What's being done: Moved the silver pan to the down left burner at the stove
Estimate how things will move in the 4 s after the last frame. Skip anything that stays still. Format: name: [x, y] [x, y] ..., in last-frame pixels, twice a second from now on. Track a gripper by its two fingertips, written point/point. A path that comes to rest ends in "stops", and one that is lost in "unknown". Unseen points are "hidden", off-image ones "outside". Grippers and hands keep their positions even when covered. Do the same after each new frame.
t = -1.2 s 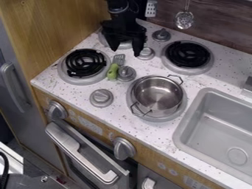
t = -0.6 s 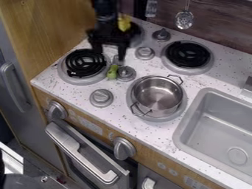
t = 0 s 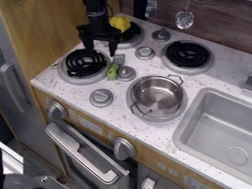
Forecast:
silver pan: [157, 96] [157, 96] [157, 96] [157, 96] [157, 95] [151, 83] [125, 68] [99, 52] [91, 53]
black robot gripper: [89, 51]/[112, 56] [104, 54]/[127, 59] [116, 68]/[138, 77] [127, 81]/[145, 92] [132, 90]/[145, 99] [130, 83]/[135, 86] [105, 69]/[109, 71] [79, 55]/[83, 57] [70, 62]/[76, 64]

